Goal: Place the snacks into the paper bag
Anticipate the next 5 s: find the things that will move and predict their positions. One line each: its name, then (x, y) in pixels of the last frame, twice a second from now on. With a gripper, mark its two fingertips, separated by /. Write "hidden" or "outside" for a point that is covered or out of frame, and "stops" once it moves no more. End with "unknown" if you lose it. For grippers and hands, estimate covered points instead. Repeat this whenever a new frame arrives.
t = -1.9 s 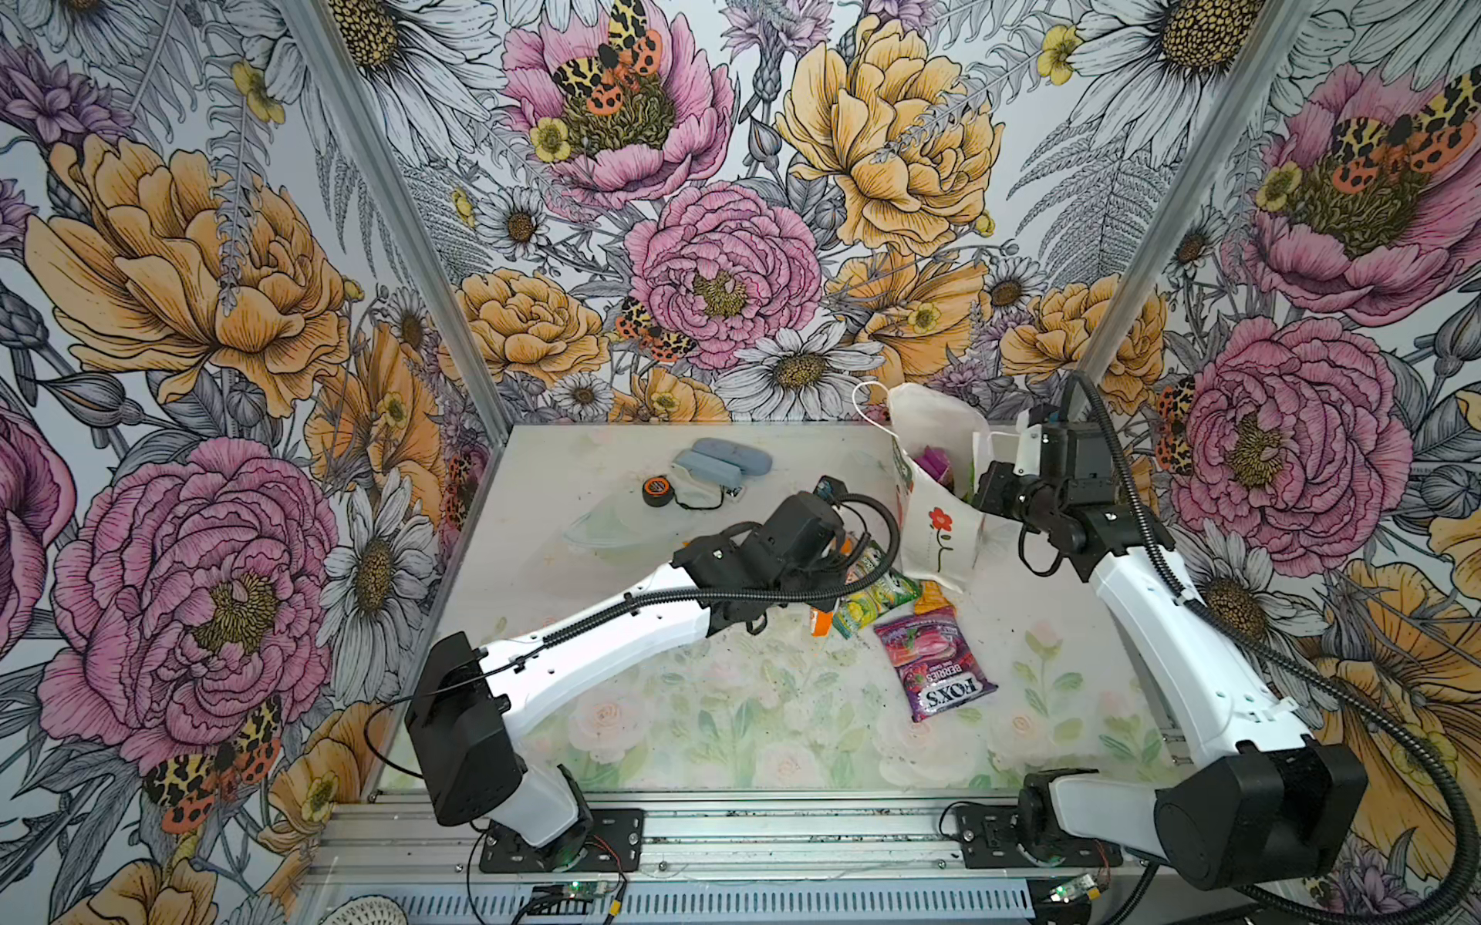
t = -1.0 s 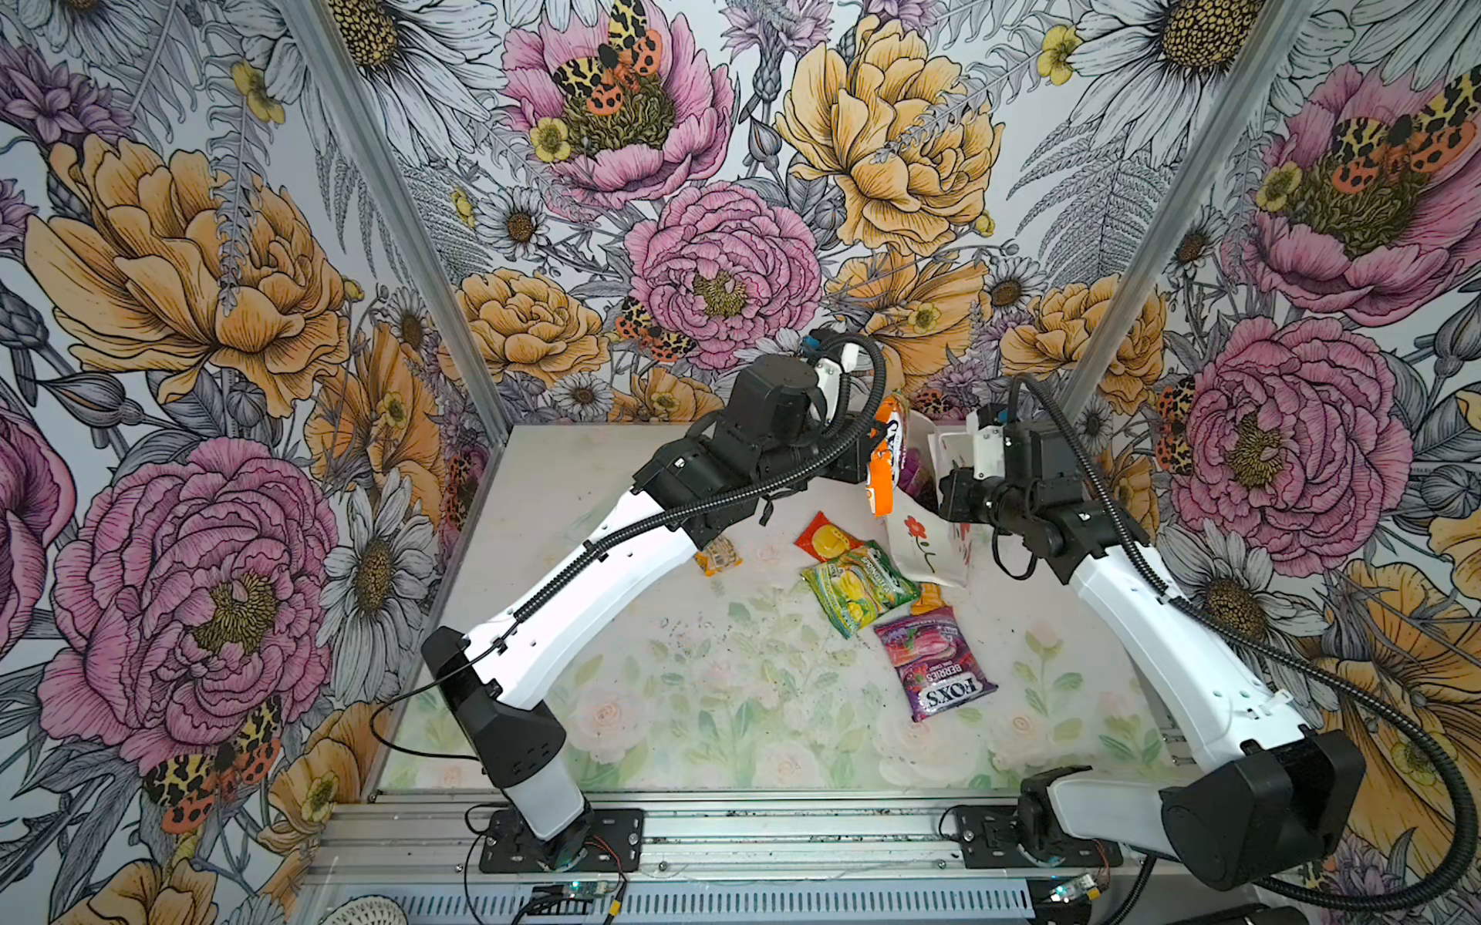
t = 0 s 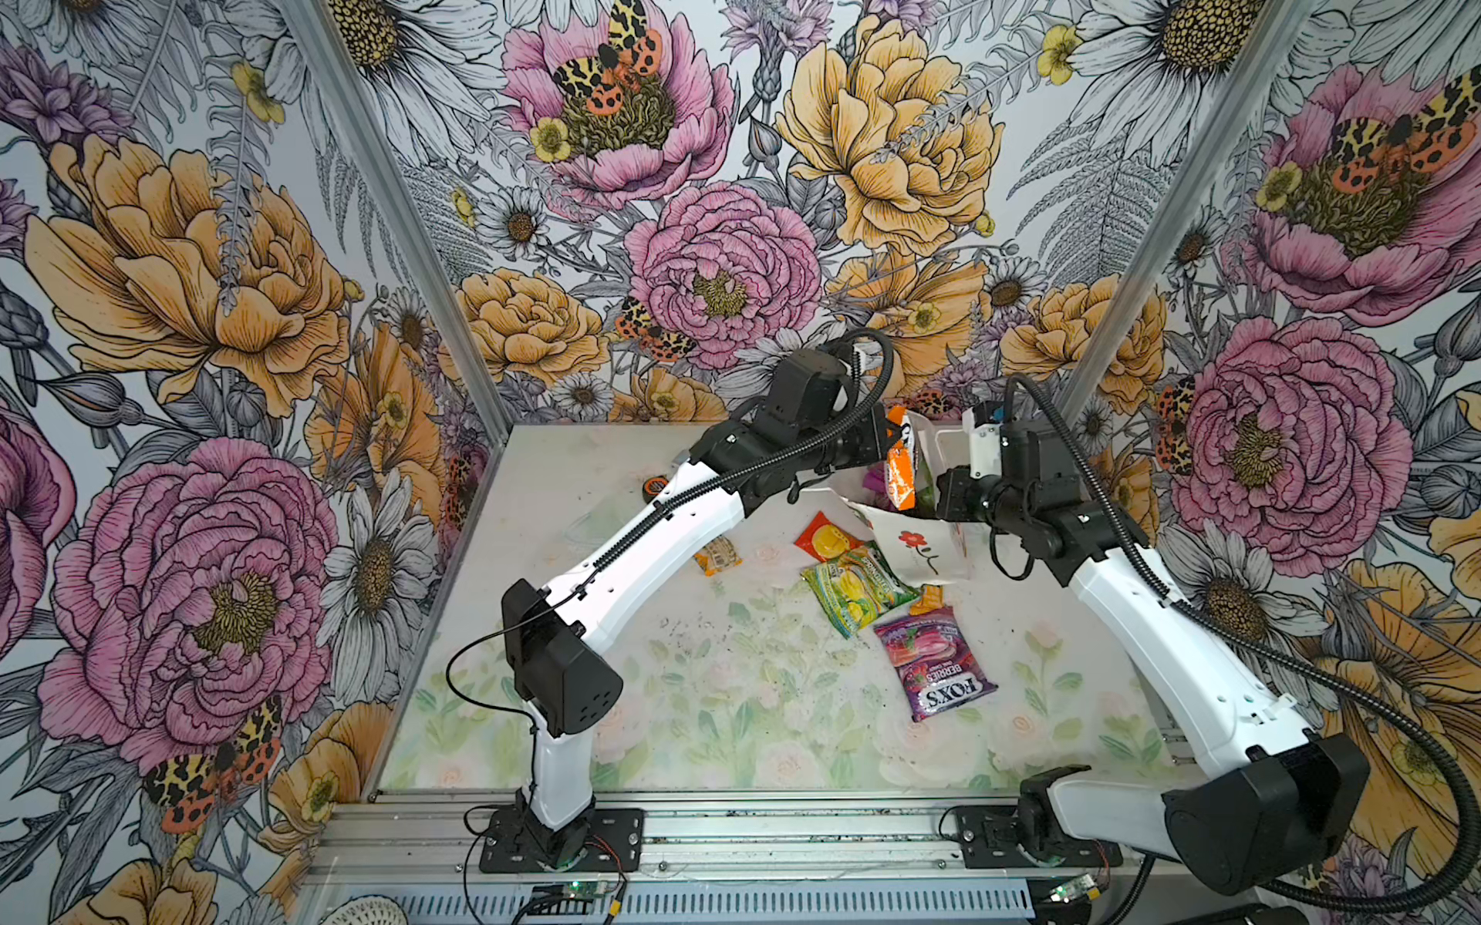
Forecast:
orange Fox's candy packet: (898, 460) (887, 469) (890, 479) (899, 481) (915, 479) (932, 465) (944, 451) (931, 472) (902, 491) stops
robot's left gripper: (895, 433)/(899, 432) (883, 445)/(886, 444) (888, 461)/(892, 460) (909, 452)/(912, 450) (930, 449)/(933, 448) (935, 438)/(938, 437) (947, 429)/(950, 428) (932, 456)/(935, 455) (893, 467)/(910, 463) (825, 442)/(864, 435) (805, 476)/(841, 470)
robot's right gripper: (940, 480)/(941, 480) (940, 478)/(942, 478) (940, 476)/(942, 477) (940, 477)/(942, 477) (948, 475)/(949, 475) (964, 474)/(965, 474) (972, 474)/(973, 475) (955, 475)/(956, 476) (938, 478)/(939, 478) stops

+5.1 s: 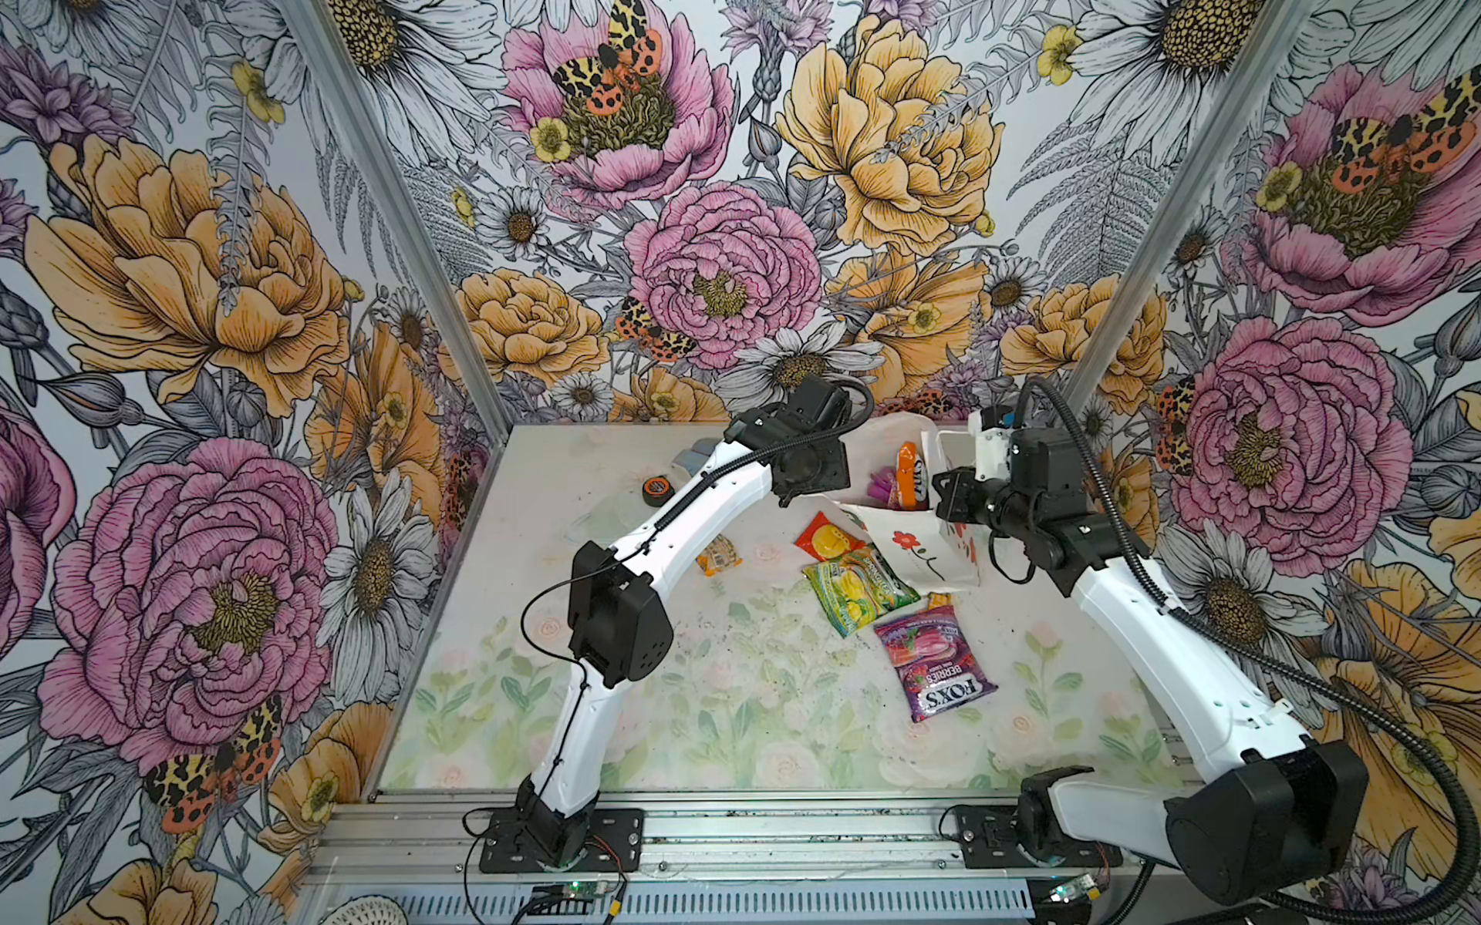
white paper bag with red flower: (914, 499) (923, 497) (986, 527) (1024, 556) (1072, 598) (1080, 627) (1033, 627) (907, 559) (892, 543) (904, 539) (916, 535)
orange Fox's candy packet: (909, 488) (926, 486) (993, 509) (1027, 530) (1055, 564) (1061, 588) (1023, 590) (892, 545) (878, 533) (895, 530) (911, 526)
purple Fox's candy packet: (935, 661) (935, 661) (942, 682) (942, 688) (942, 689) (941, 689) (916, 692) (828, 705) (810, 708) stops
green Fox's candy packet: (859, 587) (859, 587) (868, 590) (868, 590) (868, 590) (868, 590) (852, 586) (794, 574) (780, 571) stops
small orange snack pouch: (933, 604) (933, 604) hidden (1009, 678) (1021, 691) (1019, 691) (983, 685) (858, 659) (831, 653) stops
robot's left gripper: (805, 481)/(841, 475) (855, 478)/(856, 478) (955, 512)/(956, 511) (981, 527)/(982, 527) (1020, 564)/(1021, 564) (1027, 602)/(1027, 602) (955, 603)/(956, 603) (831, 541)/(832, 541) (882, 509)/(883, 509) (899, 534)/(900, 535) (882, 499)/(882, 499)
robot's right gripper: (935, 479)/(936, 479) (957, 478)/(959, 478) (1031, 491)/(1032, 491) (1075, 515)/(1077, 516) (1124, 530)/(1126, 531) (1135, 556)/(1137, 556) (1078, 567)/(1079, 568) (962, 525)/(963, 525) (968, 505)/(969, 505) (988, 518)/(990, 519) (977, 517)/(978, 518)

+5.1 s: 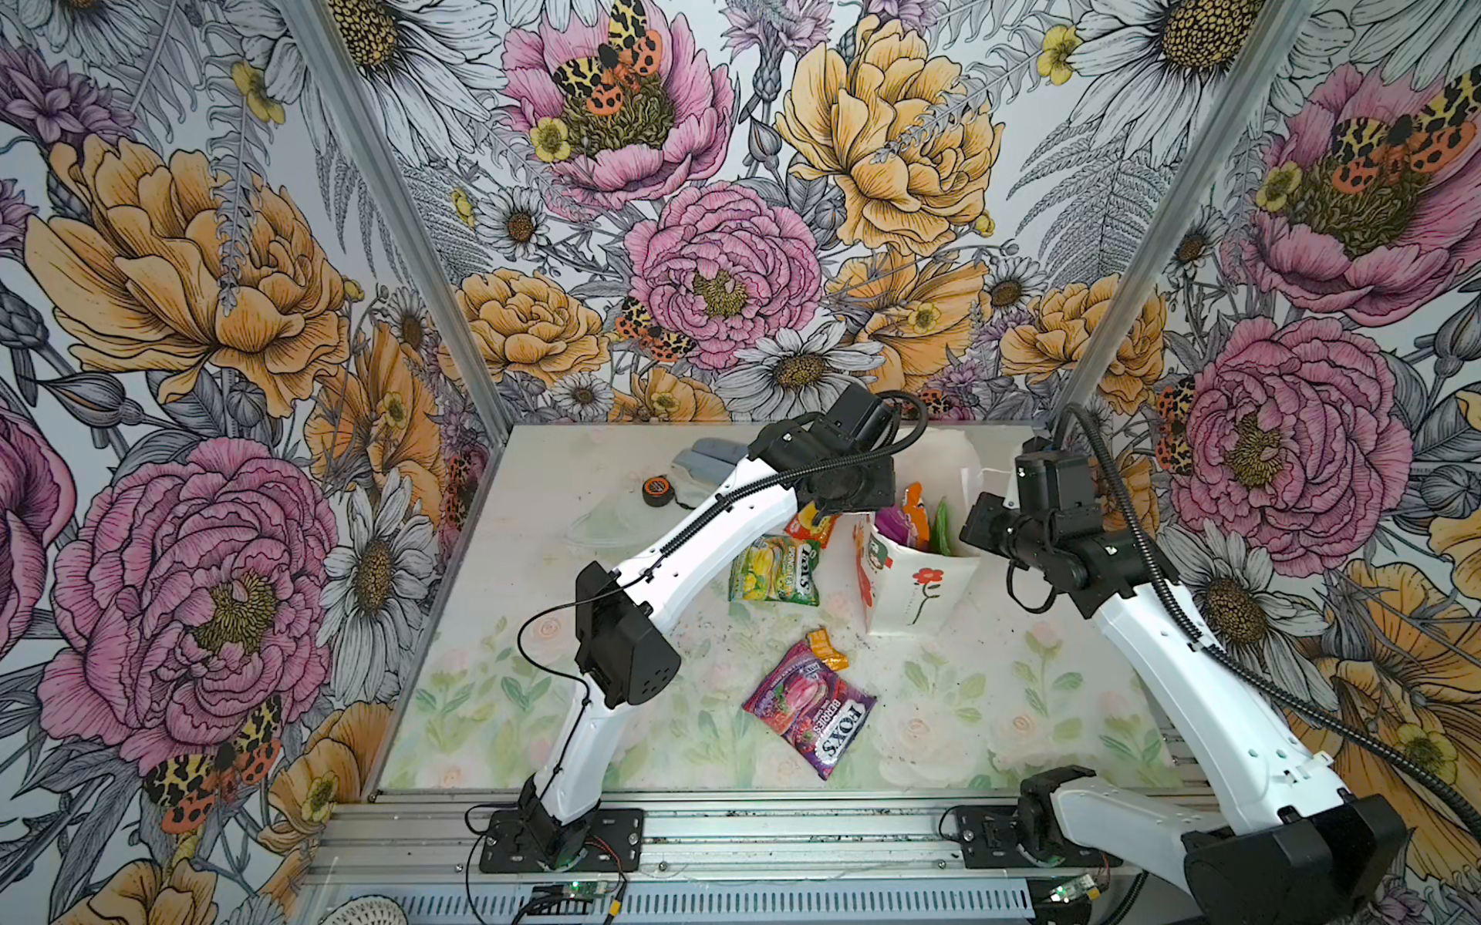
purple Fox's candy packet: (810, 708) (810, 708) (810, 708) (810, 708) (810, 708) (811, 709) (813, 710) (815, 710) (815, 710) (816, 693) (830, 651)
robot's left gripper: (878, 497)/(883, 496) (865, 480)/(906, 478) (867, 450)/(922, 453) (756, 477)/(807, 481) (814, 651)/(857, 688) (828, 716)/(856, 753) (846, 713)/(876, 743) (831, 717)/(859, 744) (834, 724)/(845, 734) (845, 703)/(845, 703) (839, 646)/(840, 646)

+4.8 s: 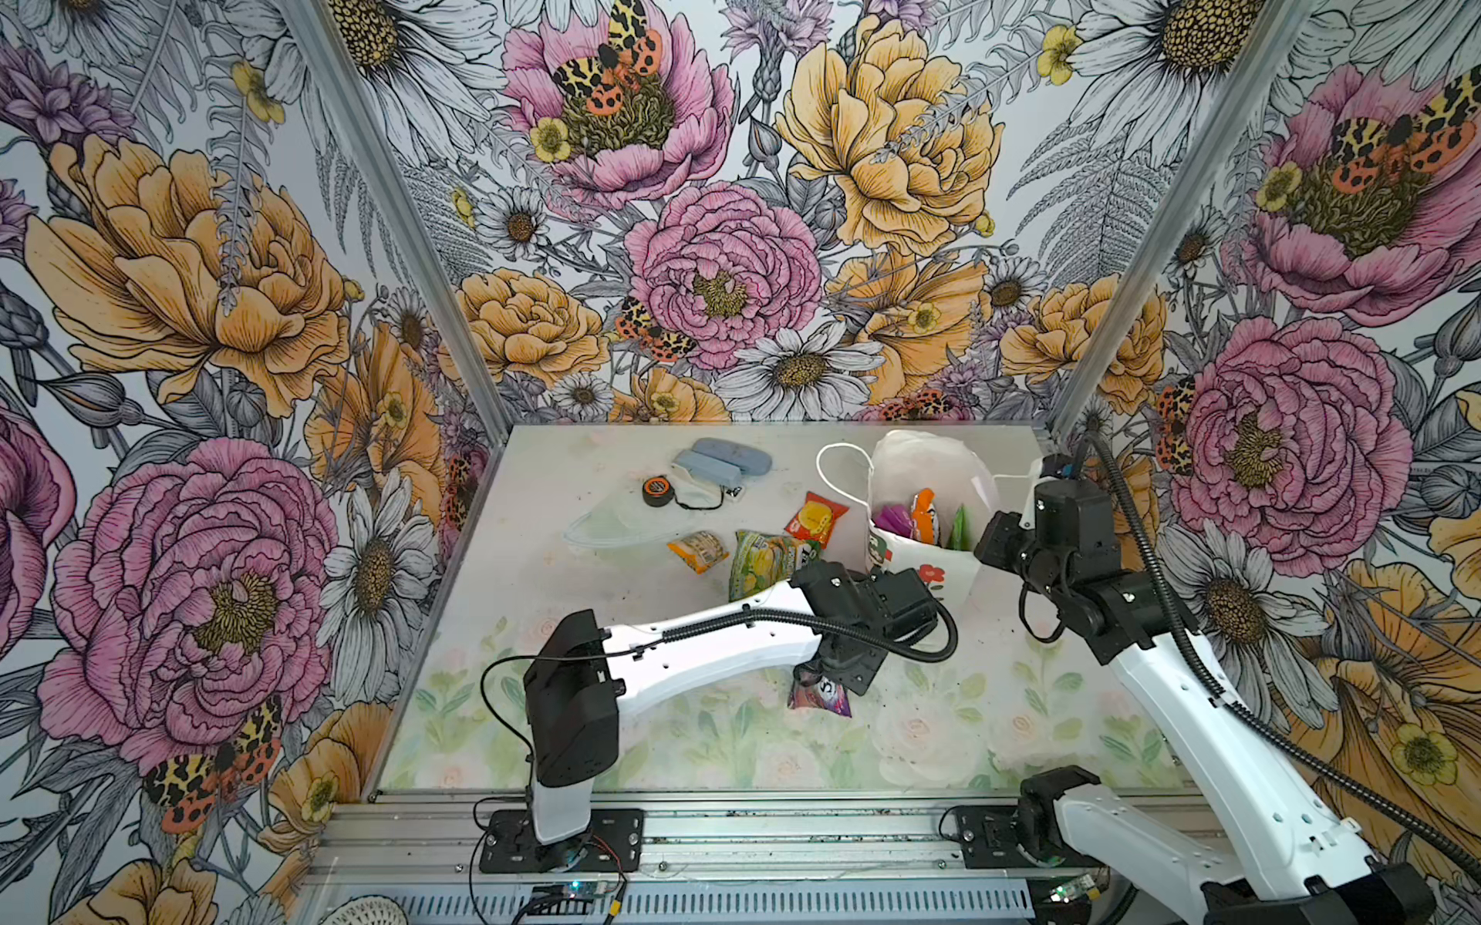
purple Fox's candy packet: (822, 664) (843, 633) (858, 598) (884, 537) (924, 474) (960, 445) (954, 462) (929, 484) (914, 491) (922, 491) (962, 482)
robot's left gripper: (837, 661)/(838, 662) (847, 627)/(848, 627) (851, 593)/(851, 593) (860, 528)/(861, 529) (919, 445)/(920, 446) (956, 436)/(957, 436) (945, 469)/(945, 469) (923, 473)/(924, 473) (906, 485)/(907, 485) (915, 486)/(916, 486) (960, 480)/(961, 480)

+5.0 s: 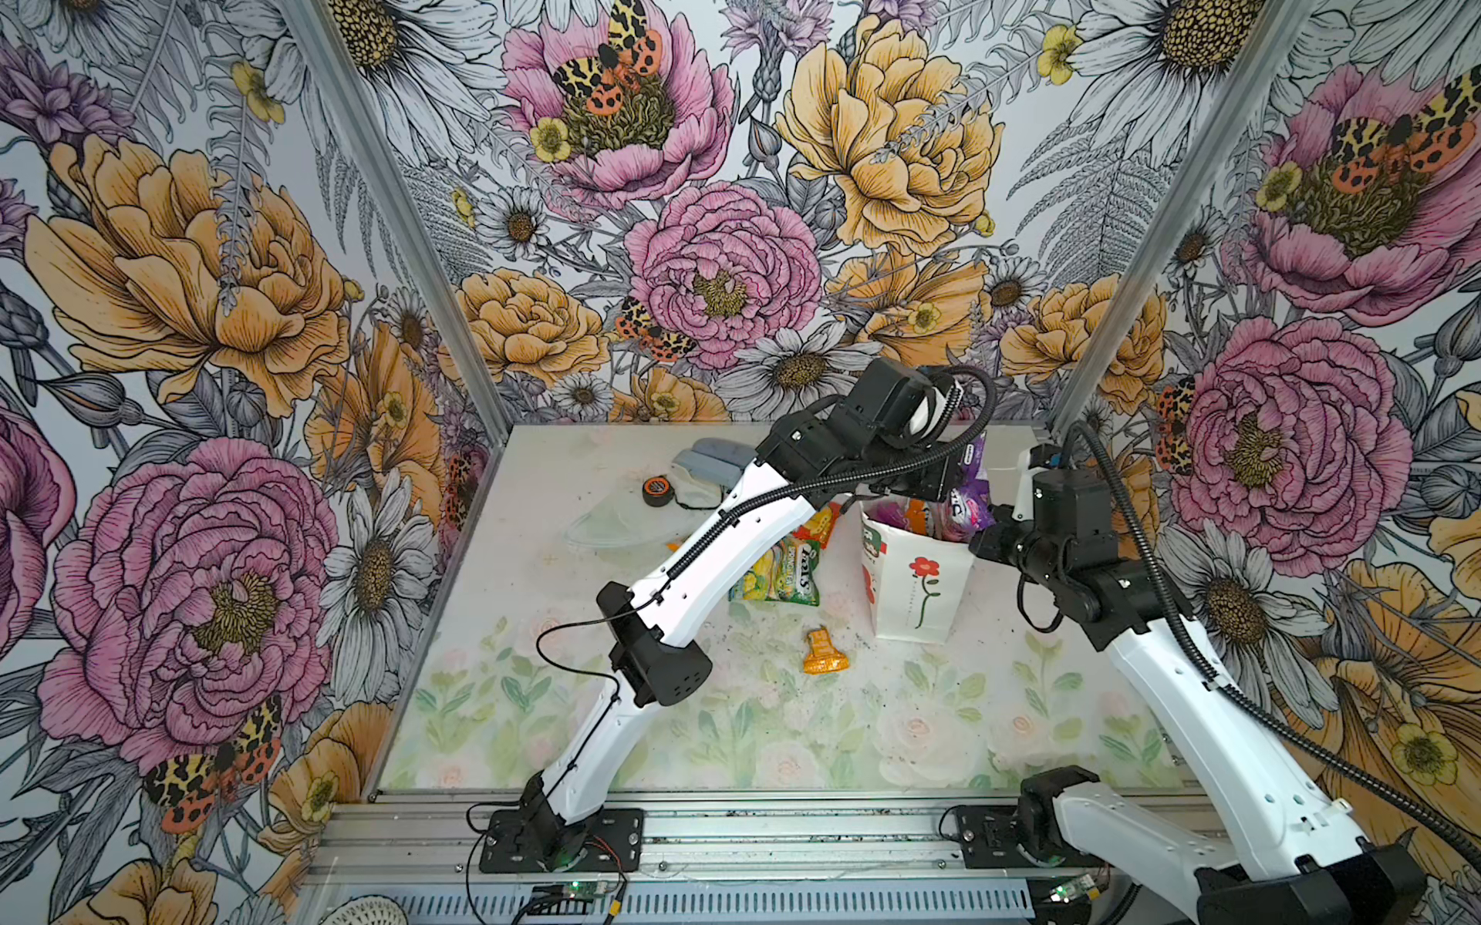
purple Fox's candy packet: (965, 481) (953, 499) (942, 513) (933, 525) (933, 529) (933, 530) (935, 530) stops
robot's left gripper: (961, 478)/(962, 478) (953, 497)/(954, 497) (931, 503)/(932, 503) (924, 489)/(942, 492) (901, 448)/(931, 457) (796, 471)/(838, 483) (647, 520)/(687, 514) (727, 574)/(766, 572) (786, 563)/(825, 566) (797, 562)/(833, 569) (799, 564)/(831, 574)

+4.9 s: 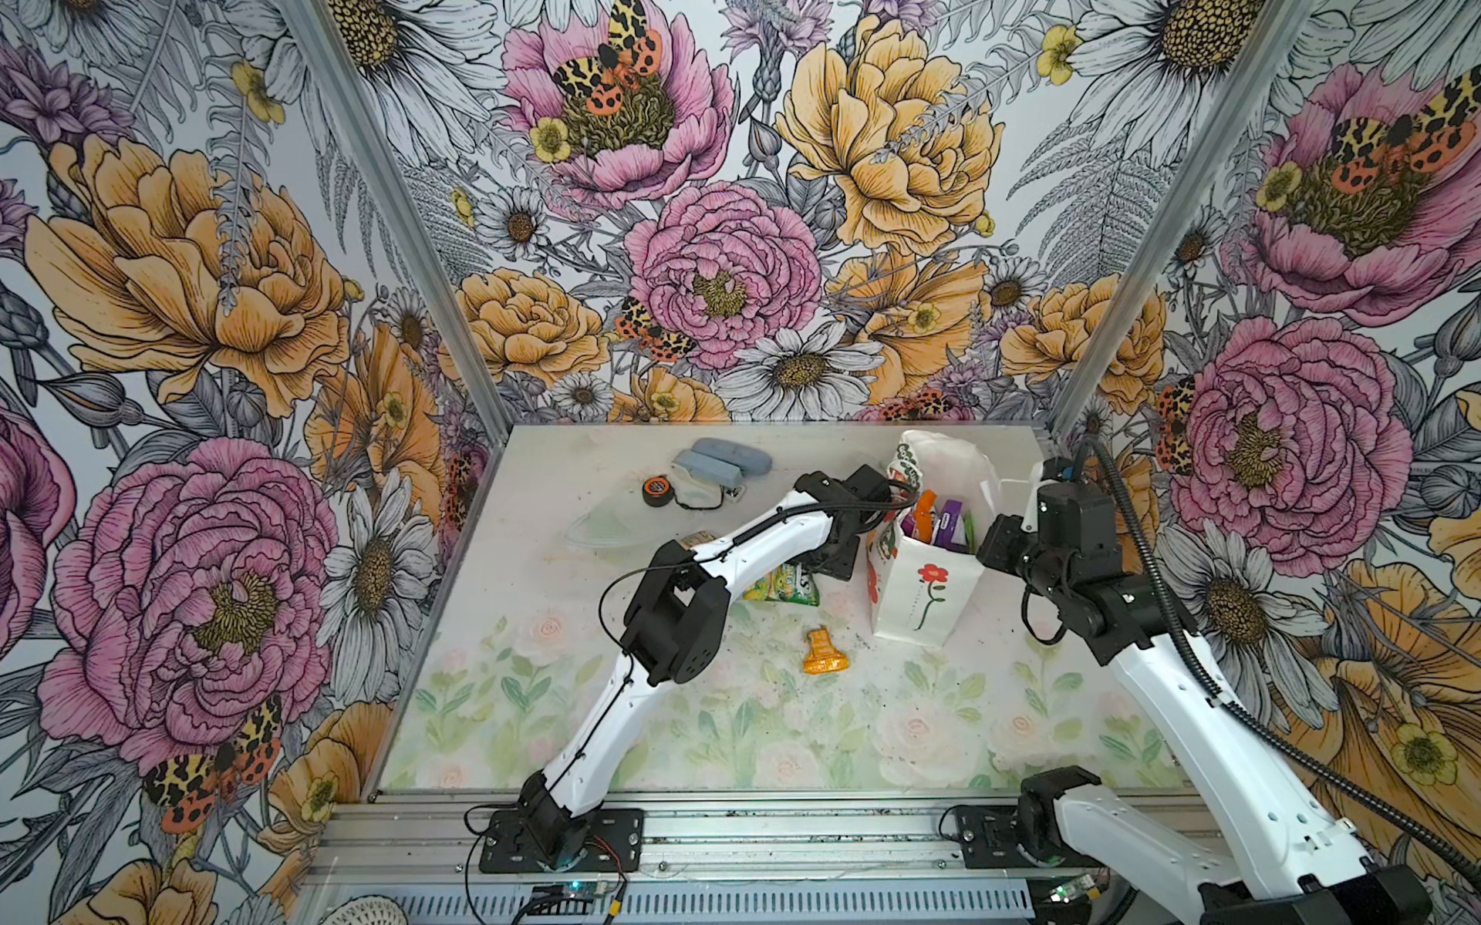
green Fox's candy packet: (775, 569) (778, 571) (770, 577) (767, 581) (775, 580) (775, 573) (780, 569) (796, 543) (843, 469) (921, 435) (957, 455)
robot's left gripper: (801, 560)/(834, 570) (800, 572)/(820, 579) (801, 584)/(801, 584) (795, 570)/(796, 570) (800, 574)/(801, 574) (794, 567)/(795, 567) (795, 567)/(796, 567) (805, 547)/(806, 547) (844, 451)/(844, 451) (929, 425)/(930, 425) (981, 443)/(981, 443)

